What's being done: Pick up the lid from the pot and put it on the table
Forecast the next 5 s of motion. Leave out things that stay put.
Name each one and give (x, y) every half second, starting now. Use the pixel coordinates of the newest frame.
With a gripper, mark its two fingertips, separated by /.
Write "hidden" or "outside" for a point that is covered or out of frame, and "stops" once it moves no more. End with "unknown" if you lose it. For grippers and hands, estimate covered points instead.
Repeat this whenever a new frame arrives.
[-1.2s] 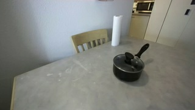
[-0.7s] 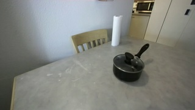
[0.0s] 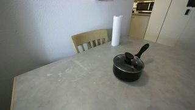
black robot gripper: outside outside outside (146, 17)/(153, 14) (144, 19)/(153, 16) (131, 33)/(149, 30) (130, 42)/(148, 39) (129, 49)/(146, 47) (123, 54)/(139, 52) (122, 59)/(134, 57) (124, 62)/(132, 60)

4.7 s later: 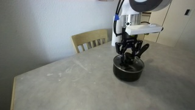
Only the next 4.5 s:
glass lid with black knob: (129, 63) (129, 64) (140, 54) (153, 42) (165, 34) (165, 40) (167, 50) (163, 54) (159, 58) (157, 58)
black robot gripper: (122, 61)/(133, 59) (125, 62)/(132, 60) (135, 51)/(141, 49) (148, 40)/(152, 37) (161, 33)/(164, 31) (163, 38)/(165, 36) (165, 48)/(167, 46) (161, 52)/(163, 50) (158, 56)/(160, 53) (156, 56)/(158, 54)

